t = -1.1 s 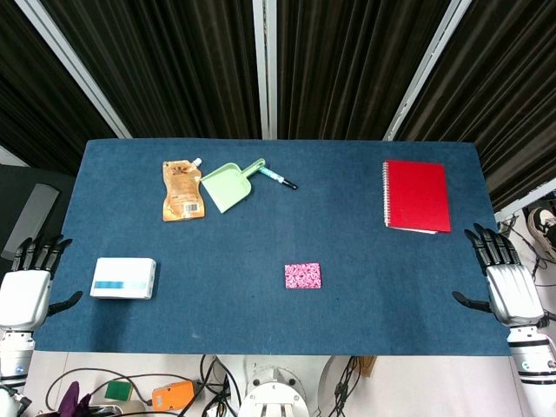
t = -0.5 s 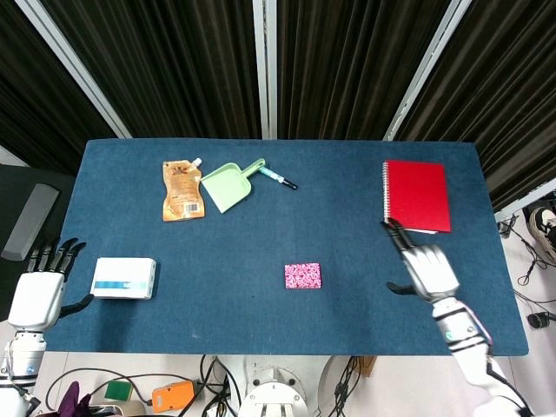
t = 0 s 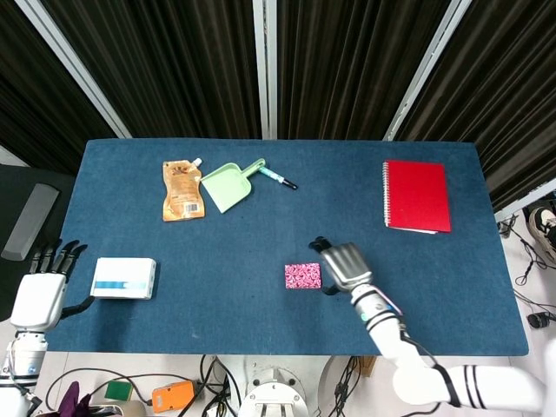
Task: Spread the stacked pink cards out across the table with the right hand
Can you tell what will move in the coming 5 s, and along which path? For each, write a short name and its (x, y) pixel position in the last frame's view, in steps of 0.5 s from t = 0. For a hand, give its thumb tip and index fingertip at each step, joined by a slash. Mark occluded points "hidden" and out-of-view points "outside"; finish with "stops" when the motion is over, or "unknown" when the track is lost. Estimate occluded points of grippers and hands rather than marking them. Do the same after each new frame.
pink patterned cards: (302, 275) (302, 275) (301, 275) (300, 275) (305, 267) (327, 242) (326, 235) stops
right robot hand: (322, 290)/(309, 245) (306, 289)/(295, 253) (307, 289)/(296, 256) (304, 288)/(293, 256) (309, 281)/(300, 249) (331, 256)/(324, 224) (332, 249)/(324, 217) (332, 254)/(320, 217) (326, 270)/(311, 232) (314, 290)/(299, 256) (311, 291)/(295, 258)

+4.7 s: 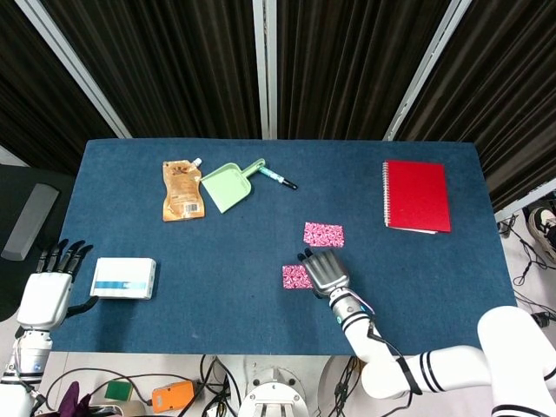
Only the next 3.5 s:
pink patterned cards: (301, 276) (301, 276) (301, 277) (301, 276) (306, 271) (332, 271) (354, 274) (354, 274)
right robot hand: (314, 290)/(298, 256) (309, 291)/(294, 259) (308, 291)/(292, 260) (308, 289)/(292, 259) (313, 286)/(299, 253) (338, 286)/(326, 253) (360, 290)/(348, 256) (381, 282)/(373, 240)

